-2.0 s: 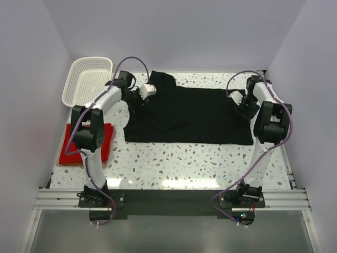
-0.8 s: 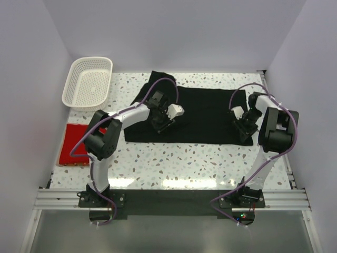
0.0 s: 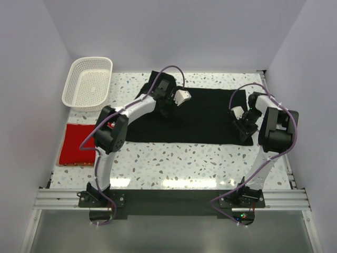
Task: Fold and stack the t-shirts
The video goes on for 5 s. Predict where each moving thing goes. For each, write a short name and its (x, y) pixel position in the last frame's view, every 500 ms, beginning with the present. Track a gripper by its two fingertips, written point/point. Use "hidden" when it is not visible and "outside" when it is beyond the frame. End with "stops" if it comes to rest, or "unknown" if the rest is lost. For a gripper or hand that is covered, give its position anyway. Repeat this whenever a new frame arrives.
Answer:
black t-shirt: (187, 113) (187, 113) (187, 113) (186, 119) (184, 124) stops
robot's left gripper: (170, 112)/(171, 114) (155, 107)/(158, 111) (136, 128)/(140, 131) (132, 139)/(135, 142) (138, 91)/(144, 96) (139, 93)/(146, 96) (139, 92)/(146, 95) (139, 92)/(146, 95) (139, 94)/(146, 97) (140, 92)/(147, 95) (143, 87)/(150, 90)
robot's right gripper: (241, 142)/(246, 140) (241, 142)/(245, 139) (240, 139)/(243, 137) (240, 154)/(244, 151) (245, 110)/(252, 109) (240, 102)/(247, 101) (238, 100)/(244, 99) (242, 100)/(247, 99) (241, 102)/(246, 101) (243, 101)/(243, 101) (243, 101)/(243, 101)

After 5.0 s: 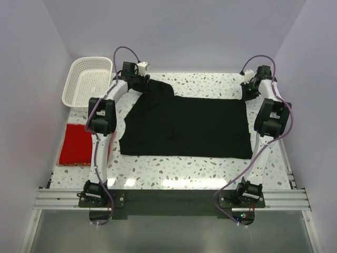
black t-shirt: (184, 124) (184, 124) (184, 124) (183, 122) (183, 122) (183, 121) (183, 124) (182, 129) stops
robot's left gripper: (143, 88)/(150, 90) (149, 87)/(154, 90) (151, 89)/(152, 89) (151, 85)/(151, 85) (149, 78)/(149, 78) (146, 80)/(146, 80) (142, 88)/(142, 88) (138, 107)/(138, 107) (137, 112)/(137, 112) (136, 114)/(136, 114) (136, 122)/(136, 122)
robot's right gripper: (243, 101)/(243, 101) (243, 101)/(243, 101) (243, 101)/(243, 101) (243, 101)/(243, 101) (243, 102)/(244, 102) (248, 98)/(249, 98) (247, 105)/(247, 105) (245, 112)/(245, 112) (245, 115)/(245, 115) (245, 117)/(245, 117) (245, 118)/(245, 118)

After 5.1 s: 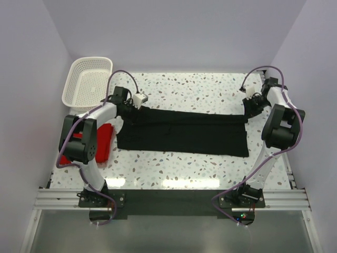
robot's left gripper: (136, 122)/(136, 122) (135, 123)/(138, 125) (149, 104)/(152, 111) (165, 115)/(167, 122) (168, 118)/(169, 124) (168, 123)/(168, 127) (167, 126)/(168, 133) (130, 98)/(136, 102) (128, 112)/(134, 114) (132, 123)/(136, 124) (136, 124)/(141, 126)
robot's right gripper: (245, 119)/(246, 118) (247, 121)/(252, 117) (238, 116)/(242, 111) (237, 120)/(240, 118) (238, 124)/(240, 122) (240, 129)/(241, 128) (241, 132)/(242, 130) (233, 123)/(236, 120) (205, 118)/(208, 116) (171, 120)/(174, 118) (167, 124)/(172, 122)

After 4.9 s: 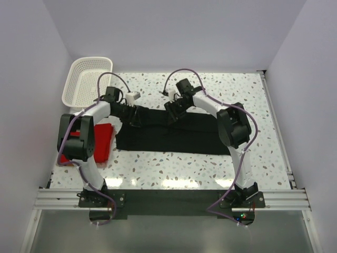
robot's left gripper: (136, 124)/(141, 125) (138, 126)/(139, 126) (138, 126)/(138, 126) (137, 129)/(137, 129) (137, 134)/(139, 135) (132, 123)/(135, 124) (130, 124)/(136, 125) (132, 124)/(134, 124) (133, 128)/(133, 128) (131, 129)/(131, 129) (131, 135)/(132, 135)
robot's right gripper: (168, 125)/(172, 122) (166, 126)/(169, 123) (168, 124)/(168, 124) (168, 125)/(168, 125) (168, 128)/(170, 126) (162, 121)/(166, 117) (159, 121)/(164, 119) (160, 119)/(161, 119) (164, 126)/(164, 125) (165, 126)/(165, 126) (167, 135)/(167, 135)

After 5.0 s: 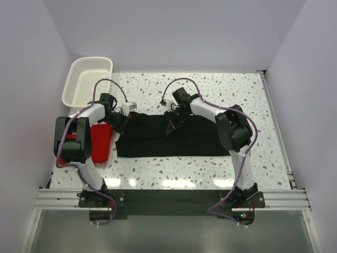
robot's left gripper: (131, 135)/(132, 135) (129, 131)/(131, 133) (127, 101)/(132, 104) (127, 110)/(132, 113) (124, 113)/(129, 115) (129, 119)/(129, 119) (128, 124)/(128, 124) stops
robot's right gripper: (167, 135)/(167, 135) (169, 138)/(173, 137) (208, 115)/(212, 114) (225, 122)/(228, 121) (227, 123)/(230, 121) (184, 106)/(187, 103) (142, 137)/(144, 131) (140, 144)/(141, 138) (141, 139)/(141, 139) (139, 136)/(139, 136) (141, 143)/(142, 140)

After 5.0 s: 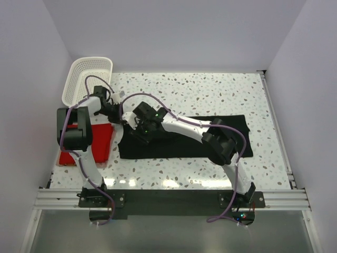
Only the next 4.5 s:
black t-shirt: (185, 137) (185, 137) (185, 136) (183, 132) (183, 131) (180, 130) (173, 126) stops
robot's left gripper: (127, 124)/(127, 124) (130, 115)/(132, 116) (143, 134)/(143, 134) (150, 98)/(151, 99) (153, 96)/(154, 96) (155, 112)/(155, 112) (165, 96)/(168, 98) (146, 93)/(151, 98) (161, 157)/(159, 164) (185, 175)/(181, 183)
robot's right gripper: (141, 144)/(143, 139) (186, 111)/(191, 107) (223, 130)/(225, 128) (211, 155)/(213, 151) (213, 141)/(214, 140) (208, 157)/(208, 155) (169, 157)/(170, 154) (184, 123)/(187, 120) (185, 120)/(188, 118) (186, 120)/(188, 118)

